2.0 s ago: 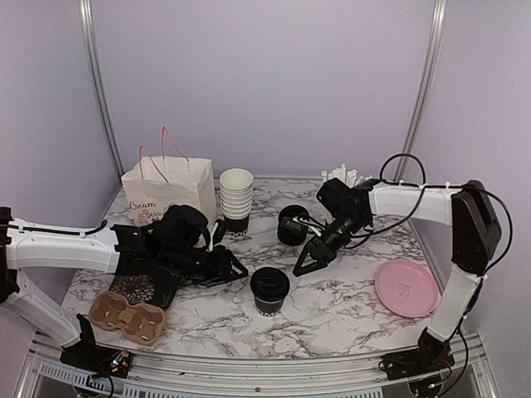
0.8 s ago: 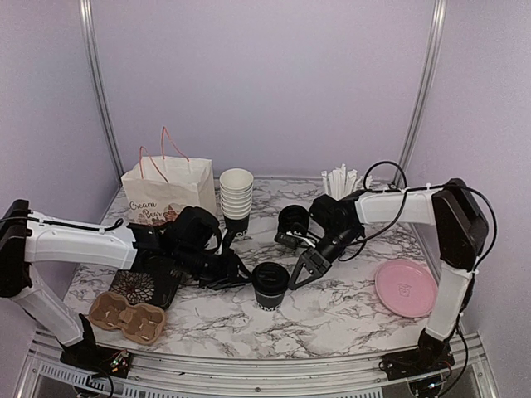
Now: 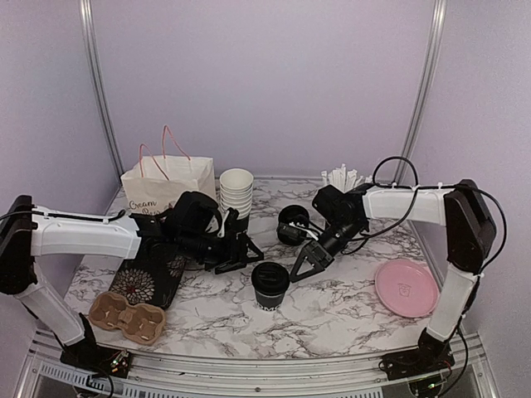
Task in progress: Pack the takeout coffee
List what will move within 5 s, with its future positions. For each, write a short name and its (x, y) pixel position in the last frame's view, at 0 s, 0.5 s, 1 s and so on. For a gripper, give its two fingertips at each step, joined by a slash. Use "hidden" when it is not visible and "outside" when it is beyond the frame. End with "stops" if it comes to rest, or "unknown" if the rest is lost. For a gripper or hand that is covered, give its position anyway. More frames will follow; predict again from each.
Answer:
lidded black coffee cup: (270, 286) (272, 288) (274, 290) (274, 290) (274, 289) (274, 287) (276, 286) (277, 286) (285, 291) stops
robot's left gripper: (245, 264)/(262, 257) (255, 275)/(271, 269) (241, 277)/(256, 272) (244, 282)/(255, 278) (247, 282)/(257, 278) (255, 278)/(259, 276) (257, 284)/(258, 282) (253, 288)/(260, 284) (232, 252)/(255, 249) (205, 222)/(236, 222) (205, 229)/(236, 231)
robot's right gripper: (292, 279)/(294, 278) (291, 267)/(294, 266) (293, 268)/(296, 267) (293, 283)/(295, 282) (293, 284)/(294, 283) (292, 286)/(294, 287) (293, 285)/(296, 286) (295, 268)/(299, 266) (297, 249)/(298, 235) (288, 290)/(283, 259) (285, 296)/(279, 269)

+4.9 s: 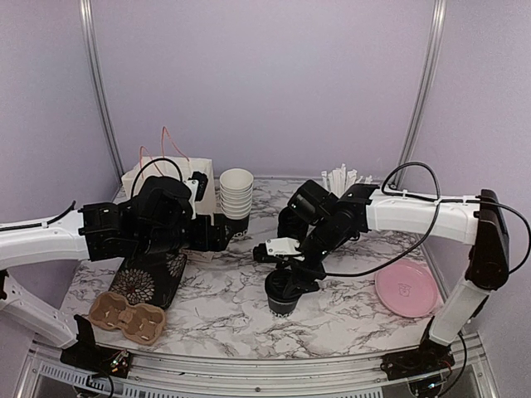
lidded black coffee cup: (284, 292) (302, 276) (303, 266) (303, 266) (303, 266) (303, 266) (339, 254) (370, 242) (379, 244) stops
robot's left gripper: (204, 227)/(235, 229) (207, 229)/(237, 231) (210, 224)/(240, 226) (207, 223)/(237, 225) (202, 224)/(231, 226) (202, 227)/(231, 229) (202, 228)/(232, 230) (206, 227)/(236, 230) (216, 173)/(244, 184) (228, 176)/(244, 185) (240, 184)/(250, 190)
robot's right gripper: (284, 297)/(279, 270) (309, 272)/(309, 249) (346, 255)/(351, 236) (310, 259)/(312, 230) (304, 268)/(304, 241) (304, 267)/(304, 246) (344, 250)/(349, 231) (376, 237)/(386, 222) (373, 240)/(388, 223) (380, 227)/(398, 210) (376, 235)/(391, 219)

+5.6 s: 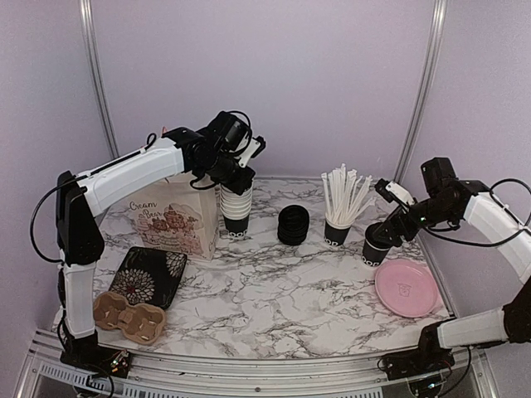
stack of paper cups: (236, 205) (232, 203) (239, 205) (236, 191) (232, 186) (232, 186) (238, 190) (244, 194) (249, 193) (256, 193) (262, 193)
black paper cup with white inside: (236, 188) (231, 187) (236, 187) (234, 175) (232, 172) (232, 171) (232, 169) (233, 167) (240, 163) (250, 159) (261, 162)
robot's left gripper: (242, 182)/(248, 186) (242, 184)/(245, 186) (244, 180)/(244, 180) (245, 172)/(246, 173) (244, 169)/(245, 169) (243, 168)/(243, 168) (249, 165)/(250, 165) (243, 157)/(244, 157) (251, 156)/(251, 156) (262, 153)/(263, 153) (270, 139)/(270, 140)

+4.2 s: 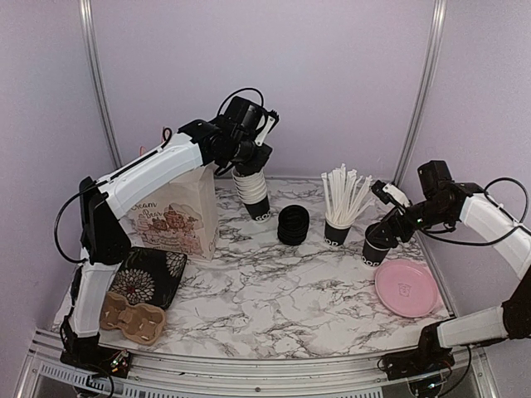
stack of paper cups: (252, 192) (260, 193) (263, 192) stops
black paper cup with white inside: (246, 160) (255, 158) (268, 167) (266, 261) (264, 288) (264, 291) stops
robot's left gripper: (258, 154)/(258, 155) (264, 153)/(265, 153) (276, 142)/(277, 142) (272, 285)/(272, 285) (270, 298)/(270, 299) (271, 290)/(278, 303) (226, 227)/(247, 247) (208, 234)/(229, 252) stops
robot's right gripper: (369, 237)/(382, 223) (369, 237)/(382, 223) (370, 236)/(382, 221) (354, 245)/(361, 227) (345, 252)/(349, 231) (321, 240)/(324, 220) (295, 228)/(297, 213) (300, 233)/(299, 218) (301, 233)/(300, 221) (298, 230)/(298, 226) (297, 228)/(297, 227)

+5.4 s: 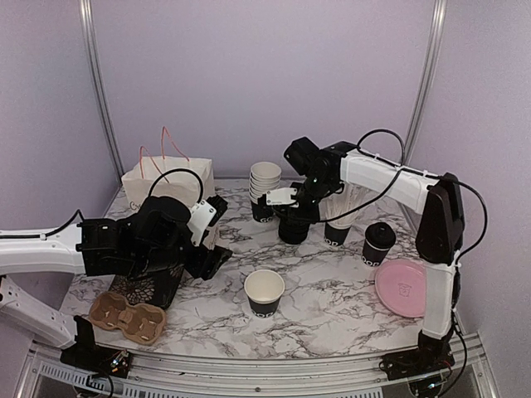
black plastic lid: (294, 216) (294, 216) (294, 217) (294, 218) (294, 218) (291, 213) (279, 201) (259, 201) (247, 247) (237, 286) (237, 287)
black plastic lid: (294, 219) (294, 219) (294, 220) (294, 221) (294, 221) (291, 216) (288, 210) stops
robot's left gripper: (207, 234)/(230, 254) (204, 231)/(228, 250) (203, 230)/(227, 249) (203, 229)/(227, 248) (205, 231)/(228, 251) (206, 232)/(229, 252) (214, 220)/(240, 240) (237, 208)/(262, 237) (244, 189)/(270, 216) (218, 191)/(249, 209) (217, 246)/(231, 262)
robot's right gripper: (291, 222)/(291, 221) (288, 217)/(289, 205) (297, 229)/(298, 218) (298, 233)/(298, 227) (298, 231)/(298, 229) (296, 231)/(296, 229) (282, 212)/(282, 210) (271, 206)/(270, 203) (267, 215)/(265, 213) (286, 228)/(285, 219) (283, 244)/(283, 231)

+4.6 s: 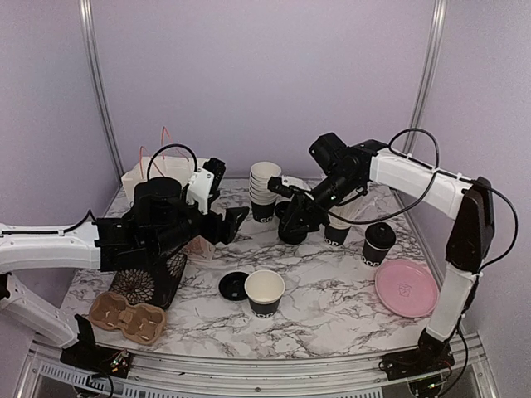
black plastic lid: (236, 286) (237, 287) (237, 287) (237, 287) (236, 288) (230, 285) (242, 202) (256, 146) (263, 139) (268, 144) (270, 144)
robot's left gripper: (218, 194)/(247, 210) (218, 263)/(227, 278) (222, 283)/(225, 298) (231, 285)/(233, 300) (235, 295)/(236, 304) (233, 297)/(233, 299) (250, 234)/(250, 236) (261, 150)/(262, 151) (268, 152)/(269, 153) (276, 159)/(277, 161) (279, 159)/(280, 160)
robot's right gripper: (285, 234)/(284, 224) (288, 242)/(288, 229) (303, 241)/(303, 226) (312, 241)/(312, 227) (313, 242)/(313, 229) (312, 240)/(312, 227) (304, 213)/(307, 193) (288, 151)/(276, 155) (289, 149)/(264, 154) (287, 150)/(266, 154) (285, 151)/(267, 155)

